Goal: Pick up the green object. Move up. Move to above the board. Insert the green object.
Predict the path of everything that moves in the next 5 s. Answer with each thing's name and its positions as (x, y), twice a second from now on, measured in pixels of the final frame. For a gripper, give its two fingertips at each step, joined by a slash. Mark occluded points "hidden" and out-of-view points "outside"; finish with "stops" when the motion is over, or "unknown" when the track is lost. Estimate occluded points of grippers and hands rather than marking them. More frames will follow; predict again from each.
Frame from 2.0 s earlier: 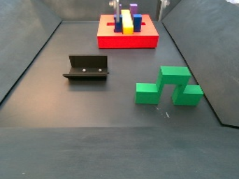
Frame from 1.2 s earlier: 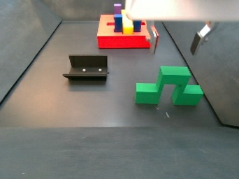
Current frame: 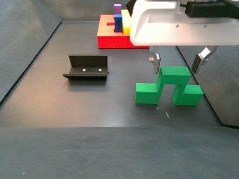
green arch-shaped block: (170, 86) (170, 86) (173, 85) (174, 83) (173, 82) (174, 83) (180, 59) (200, 4) hidden hidden hidden
gripper: (155, 71)/(192, 72) (155, 79)/(190, 79) (165, 82)/(181, 82) (166, 80)/(181, 80) (164, 79)/(179, 80) (165, 79)/(181, 79) (170, 53)/(188, 53) outside outside outside outside

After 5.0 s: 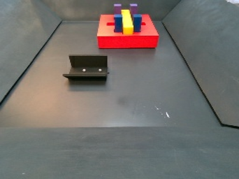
green arch-shaped block: hidden hidden hidden hidden (125, 6) (126, 6) (126, 7) (128, 9) (127, 11) (126, 13) (126, 14)
gripper: outside outside outside outside outside outside outside outside/(132, 1) (121, 5)/(130, 6) (121, 8)/(130, 8) (121, 8)/(130, 8)

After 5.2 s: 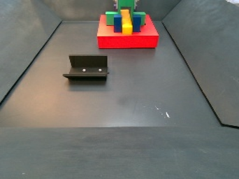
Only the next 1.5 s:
gripper: (120, 8)/(129, 8) (120, 8)/(129, 8) (122, 9)/(131, 10) (122, 16)/(131, 16)

